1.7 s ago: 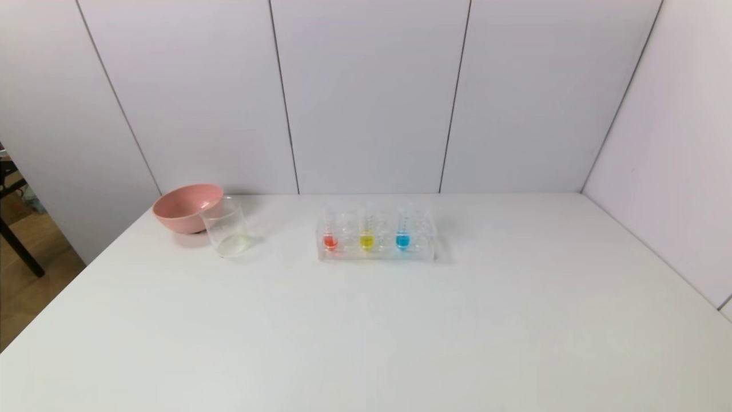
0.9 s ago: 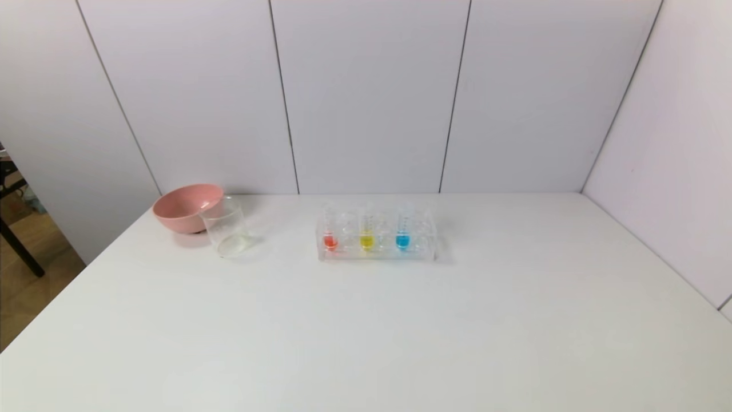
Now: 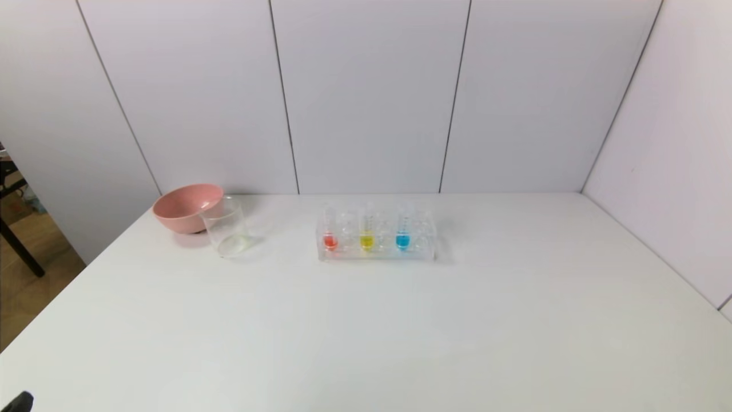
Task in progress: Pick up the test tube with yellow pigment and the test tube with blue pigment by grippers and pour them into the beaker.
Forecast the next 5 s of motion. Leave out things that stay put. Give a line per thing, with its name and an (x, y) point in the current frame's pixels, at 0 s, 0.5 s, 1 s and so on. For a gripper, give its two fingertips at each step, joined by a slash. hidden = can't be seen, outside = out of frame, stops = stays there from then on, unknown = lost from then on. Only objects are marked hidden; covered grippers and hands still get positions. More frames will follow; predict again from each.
robot's left gripper: outside/(21, 395) (29, 210)/(101, 207) (168, 158)/(232, 154) (248, 181)/(311, 180) (294, 207)/(354, 210) (320, 215)/(377, 218) (337, 221)/(390, 224) (336, 219)/(386, 221) (340, 214)/(389, 215) stops

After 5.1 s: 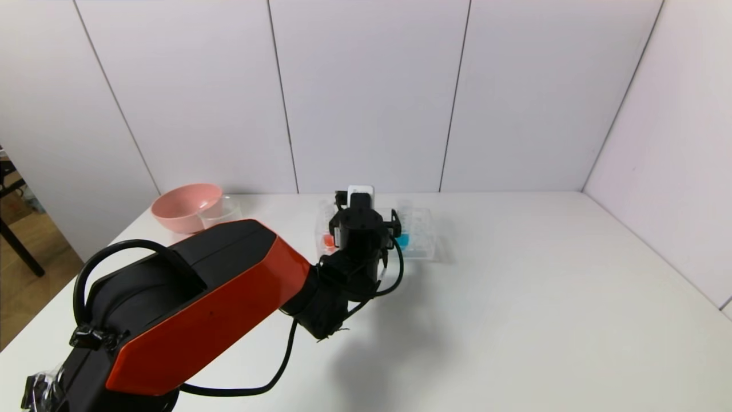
robot's left gripper: (343, 211)/(388, 211) (343, 211)/(386, 211) (343, 211)/(385, 212) (343, 211)/(384, 212) (348, 210)/(374, 211) (356, 211)/(368, 211) (355, 212)/(367, 212) (355, 205)/(368, 206) (356, 191)/(369, 191) (358, 176)/(372, 176) (352, 161)/(367, 161)

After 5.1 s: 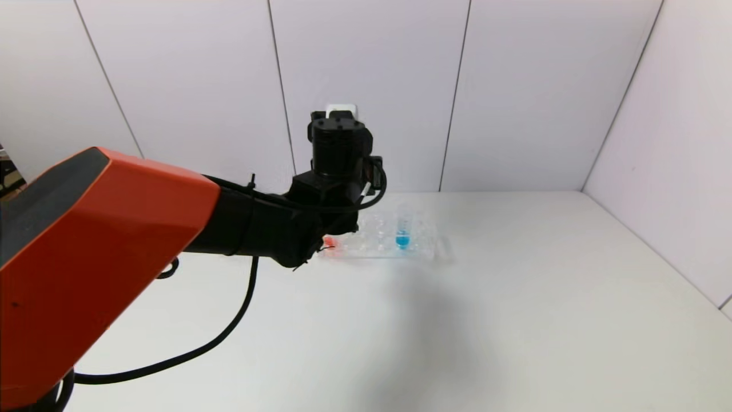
test tube with yellow pigment: hidden (296, 159) (228, 161) (166, 173) (149, 177) (135, 180) (131, 181) (130, 185) (136, 188) (141, 188) (142, 186)
robot's left gripper: (346, 155)/(360, 155) (292, 139)/(308, 138) (223, 145)/(239, 144) (162, 159)/(179, 156) (134, 166)/(151, 162) (136, 166)/(153, 163) (126, 167)/(143, 164) (136, 171)/(152, 169) (148, 173)/(162, 173) (157, 176)/(169, 181) (161, 174)/(170, 182)

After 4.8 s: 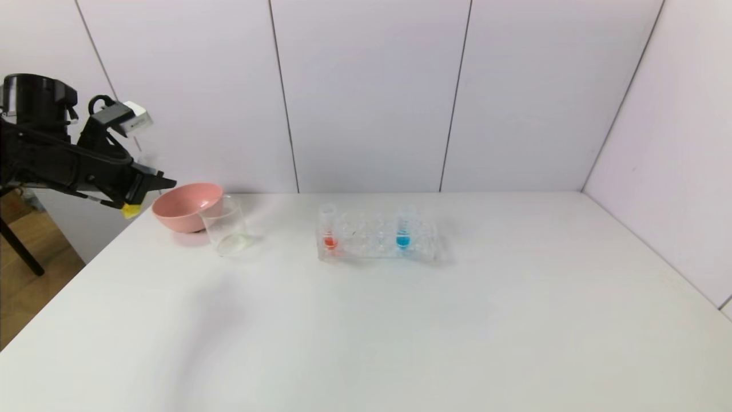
test tube with yellow pigment: (142, 187) (143, 186) (144, 185) (146, 186) (151, 187) (161, 189) (171, 190) (177, 191) (176, 194) stops
robot's left gripper: (160, 176)/(171, 182) (163, 172)/(169, 182) (170, 186)/(173, 197) (170, 187)/(173, 199) (178, 186)/(180, 198) (180, 189)/(181, 201) (186, 189)/(187, 201) (189, 191)/(190, 203) (187, 198)/(187, 210) stops

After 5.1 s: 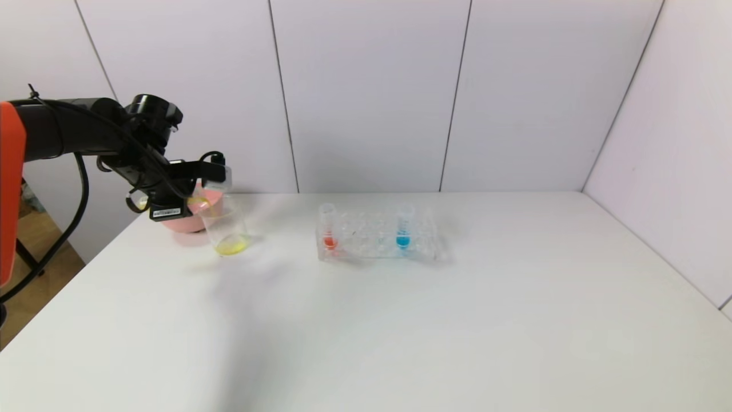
test tube with yellow pigment: (180, 198) (180, 200) (181, 201) (183, 201) (183, 201) (181, 196) (173, 170) (156, 139) (147, 137) (147, 148) (161, 161)
robot's left gripper: (189, 200)/(190, 212) (187, 201)/(187, 214) (188, 203)/(188, 215) (188, 202)/(188, 214) (186, 202)/(186, 215) (186, 202)/(186, 214) (184, 182)/(187, 194) (166, 120)/(178, 129) (148, 121)/(163, 125) (152, 137)/(166, 138) (164, 152)/(177, 151)

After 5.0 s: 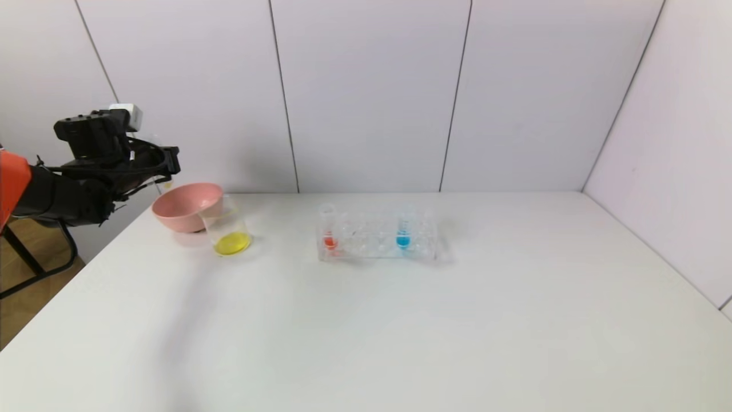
test tube with yellow pigment: (161, 161) (174, 174) (183, 188) (188, 194) (191, 198) (191, 198) (191, 198) hidden hidden hidden (191, 198)
robot's left gripper: (164, 152)/(177, 151) (176, 164)/(188, 163) (174, 168)/(193, 167) (160, 162)/(203, 158) (130, 139)/(180, 135) (39, 125)/(113, 117) (46, 137)/(124, 130) (131, 169)/(195, 163) (220, 181)/(288, 178) (300, 193)/(363, 196) (340, 204)/(397, 208)

